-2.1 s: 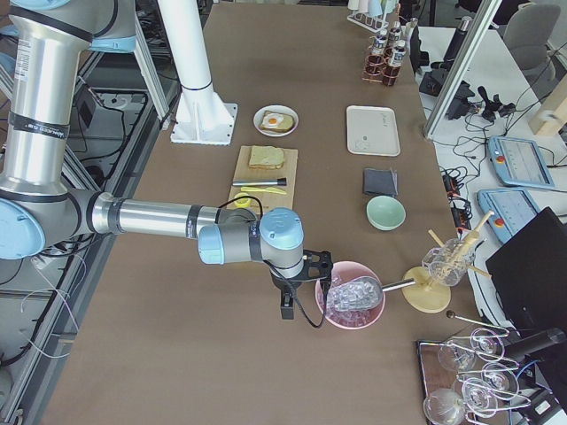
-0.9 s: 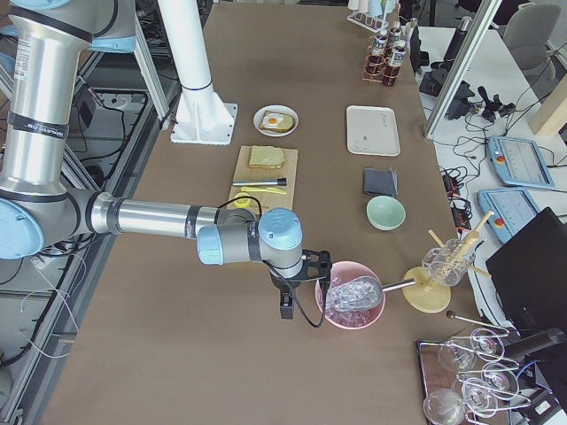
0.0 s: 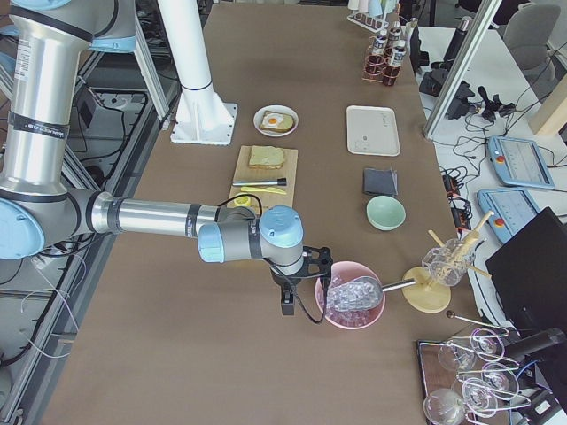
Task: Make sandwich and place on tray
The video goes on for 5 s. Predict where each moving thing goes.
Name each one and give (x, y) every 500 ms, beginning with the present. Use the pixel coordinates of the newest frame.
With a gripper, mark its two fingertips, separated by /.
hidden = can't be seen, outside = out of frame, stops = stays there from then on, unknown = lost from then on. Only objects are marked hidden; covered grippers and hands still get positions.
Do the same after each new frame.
robot's left gripper: outside/(317, 4) (315, 2)/(314, 8) (323, 1)/(320, 6) (334, 8)/(329, 11) (339, 16)/(332, 19) (337, 36)/(331, 40) (328, 55)/(324, 61) (319, 71)/(316, 77) (314, 77)/(312, 83) stops
robot's right gripper: (291, 278)/(290, 309) (289, 268)/(288, 299) (298, 257)/(298, 287) (307, 237)/(310, 265) (314, 209)/(318, 237) (318, 191)/(322, 218) (315, 177)/(315, 201) (302, 156)/(300, 177) (282, 150)/(279, 170) (265, 152)/(261, 170) (254, 158)/(252, 170)

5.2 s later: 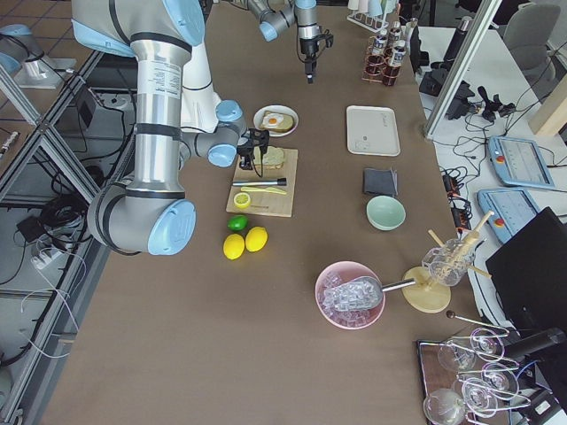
plain bread slice: (267, 158) (267, 158) (267, 158) (272, 154) (276, 146) (278, 129) (280, 114) stops
robot's right gripper: (252, 160)/(251, 170) (252, 161)/(251, 171) (254, 161)/(252, 170) (256, 163)/(256, 165) (262, 149)/(262, 151) (267, 128)/(267, 129) (265, 114)/(265, 115) (263, 112)/(263, 112) (263, 110)/(263, 111) (265, 114)/(265, 115) (265, 116)/(265, 117)

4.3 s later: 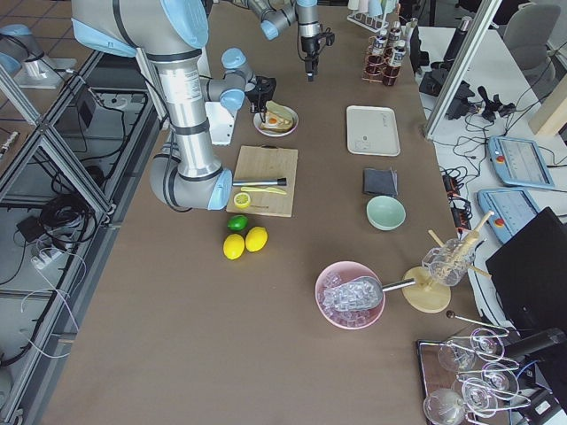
round white plate: (276, 120) (276, 120) (276, 120) (276, 120) (276, 120) (276, 120) (276, 120) (276, 120) (276, 120) (276, 120) (287, 118)
bread slice with fried egg: (276, 121) (276, 121) (276, 121) hidden hidden hidden hidden (276, 121) (276, 121) (276, 121) (288, 119)
robot's left gripper: (315, 76)/(311, 82) (315, 76)/(311, 82) (314, 77)/(310, 83) (312, 78)/(309, 84) (305, 83)/(302, 90) (292, 92)/(290, 100) (283, 98)/(281, 105) (279, 103)/(278, 107) (279, 106)/(278, 110) stops
robot's right gripper: (265, 112)/(264, 113) (265, 115)/(264, 116) (270, 110)/(267, 122) (292, 114)/(287, 131) (324, 146)/(324, 165) (329, 196)/(334, 221) (318, 221)/(324, 250) (315, 226)/(321, 254) (315, 227)/(320, 256) (315, 230)/(319, 258) (309, 237)/(312, 266)

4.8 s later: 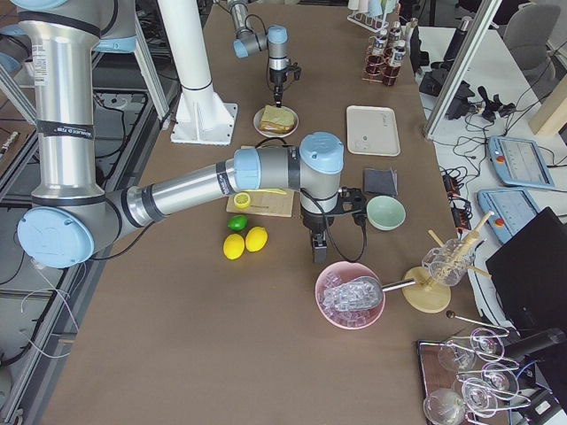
plain bread slice: (277, 116) (302, 112) (326, 108) (351, 104) (360, 110) (367, 117) (375, 124) stops
round white plate: (276, 120) (299, 116) (323, 112) (347, 108) (356, 114) (362, 121) (369, 128) stops
bread slice with fried egg: (276, 121) (301, 118) (325, 114) (349, 110) (357, 116) (364, 123) (371, 129) stops
robot's left gripper: (279, 109)/(279, 109) (289, 105)/(289, 105) (317, 97)/(317, 97) (349, 93)/(349, 94) (370, 101)/(370, 102) (372, 106)/(372, 107) (373, 105)/(373, 109) (373, 87)/(371, 95) (357, 64)/(355, 70) (352, 29)/(347, 35) (348, 1)/(340, 7)
robot's right gripper: (313, 232)/(317, 261) (307, 241)/(309, 271) (298, 257)/(298, 287) (295, 264)/(294, 295) (295, 265)/(294, 296) (296, 266)/(294, 296) (295, 266)/(293, 297) (293, 269)/(291, 300) (291, 286)/(289, 318) (291, 293)/(290, 325) (292, 286)/(290, 318)

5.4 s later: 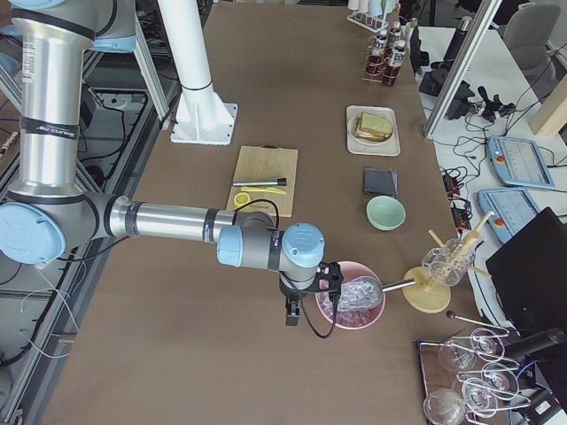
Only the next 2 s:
robot's left gripper: outside/(334, 4) outside/(325, 4) outside stops

